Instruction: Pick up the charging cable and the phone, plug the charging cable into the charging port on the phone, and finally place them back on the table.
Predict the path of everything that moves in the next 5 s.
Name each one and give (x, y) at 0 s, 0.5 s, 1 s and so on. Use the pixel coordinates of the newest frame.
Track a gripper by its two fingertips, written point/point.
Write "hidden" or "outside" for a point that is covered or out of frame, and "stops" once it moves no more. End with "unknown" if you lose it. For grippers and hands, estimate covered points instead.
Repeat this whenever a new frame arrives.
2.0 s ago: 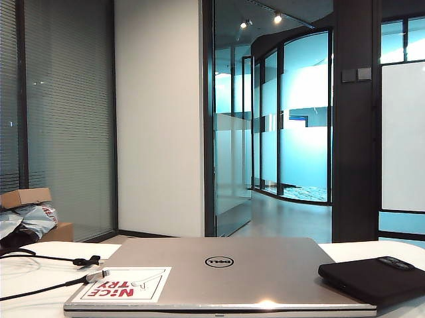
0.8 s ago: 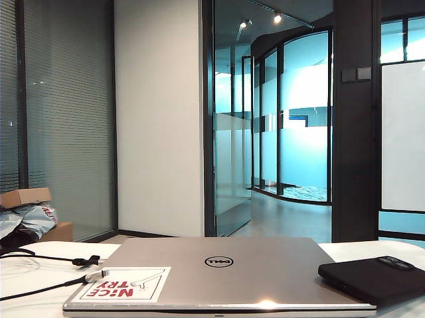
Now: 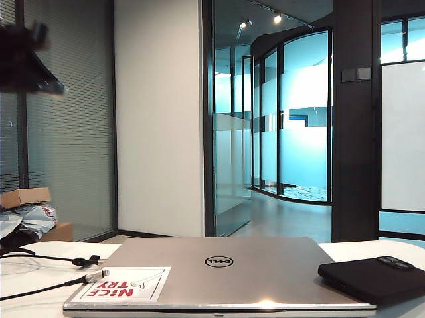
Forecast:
robot's left gripper: (64, 95)/(66, 95) (68, 169)/(80, 176) (61, 210)/(70, 248) (65, 233)/(72, 273) (68, 254)/(73, 298) (72, 251)/(78, 294) (71, 279)/(71, 283) (70, 276)/(71, 279) (75, 241)/(81, 255) (73, 245)/(76, 275) (72, 260)/(74, 292)

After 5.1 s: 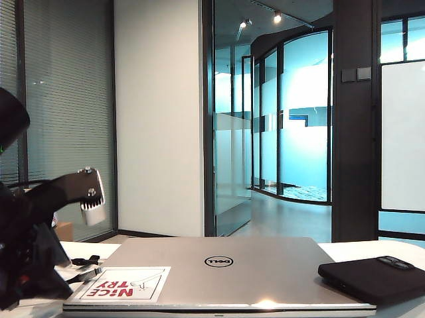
black charging cable: (64, 284) (64, 284) (64, 284) (59, 253) (62, 203) (90, 187) (112, 193) (115, 195) (115, 195) (111, 204) (110, 208)
robot's left gripper: (71, 268)/(72, 301) (79, 272)/(82, 304) (79, 294)/(79, 300) (83, 261)/(84, 264) (93, 179)/(97, 179) (157, 137)/(161, 135) (189, 133)/(193, 131) (189, 133)/(193, 131) (189, 133)/(193, 131) (185, 149)/(188, 147) (185, 149)/(188, 147)
robot's right gripper: outside outside outside outside outside (396, 2)/(396, 2) (413, 61)/(414, 62) (421, 139)/outside (420, 171)/outside outside outside

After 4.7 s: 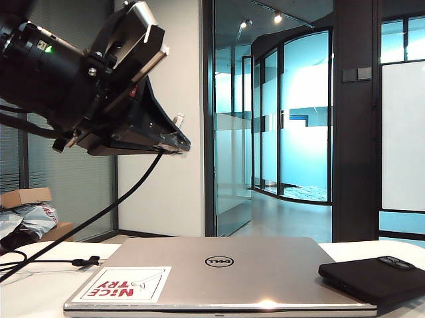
black phone: (379, 280) (379, 280) (379, 280) (379, 280) (378, 280) (377, 279) (375, 279) (360, 258) (398, 253) (412, 237) (421, 268)
robot's right gripper: outside outside (410, 226)/outside (390, 233)/outside (385, 247)/outside (382, 262)/(419, 316) (377, 262)/(413, 315) (388, 268)/(392, 274) outside outside outside

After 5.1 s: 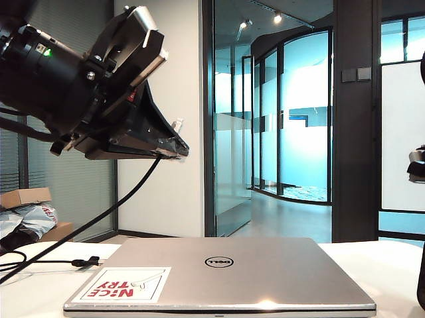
black charging cable: (108, 211) (108, 211) (115, 228) (122, 245) (138, 254) (157, 253) (166, 251) (166, 250) (168, 246) (169, 241) (170, 240)
black phone: (423, 278) (422, 278) (382, 233) (340, 186) (294, 156) (250, 140) (234, 138) stops
robot's left gripper: (183, 154)/(187, 152) (183, 154)/(187, 152) (182, 171)/(186, 170) (208, 194)/(213, 191) (204, 203)/(209, 199) (224, 201)/(229, 197) (236, 198)/(241, 194) (236, 198)/(241, 193) (236, 198)/(241, 193) (243, 180)/(248, 174) (243, 180)/(248, 174)
robot's right gripper: outside outside outside (329, 200)/(332, 203) (280, 151)/(282, 155) (240, 141)/(241, 145) (217, 138)/(219, 142) stops

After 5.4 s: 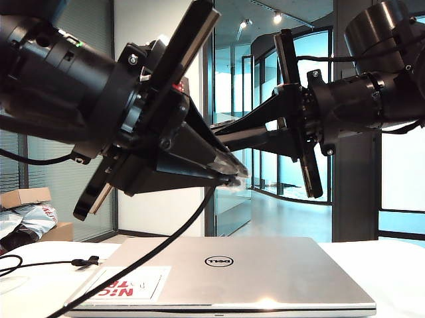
black phone: (234, 136) (236, 137) (238, 139) (239, 128) (238, 132) (238, 131) (238, 131) stops
robot's right gripper: (215, 136)/(216, 140) (215, 135)/(216, 139) (221, 138)/(222, 142) (223, 127)/(224, 131) (222, 130)/(223, 135) (222, 130)/(223, 135) (222, 130)/(223, 134) (221, 129)/(222, 133) (221, 129)/(222, 134) (221, 124)/(221, 128) (221, 126)/(222, 130)

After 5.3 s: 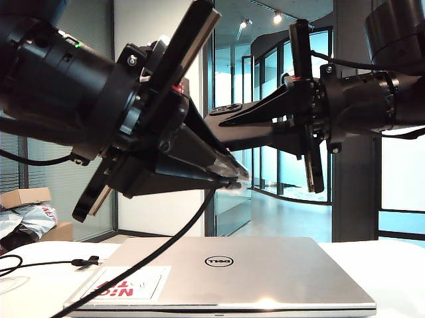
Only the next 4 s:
black charging cable: (171, 242) (173, 240) (162, 237) (154, 233) (153, 228) (151, 225) (153, 228) stops
black phone: (237, 127) (236, 129) (239, 132) (241, 132) (243, 133) (248, 136) (249, 131) stops
robot's left gripper: (243, 182)/(247, 177) (242, 187)/(247, 181) (243, 185)/(248, 179) (244, 182)/(249, 176) (246, 176)/(250, 170) (246, 175)/(251, 169) (246, 172)/(250, 166) stops
robot's right gripper: (219, 126)/(220, 130) (213, 127)/(214, 131) (222, 133)/(223, 137) (222, 132)/(223, 136) (221, 129)/(222, 133) (227, 132)/(227, 136) (234, 128)/(235, 133) stops

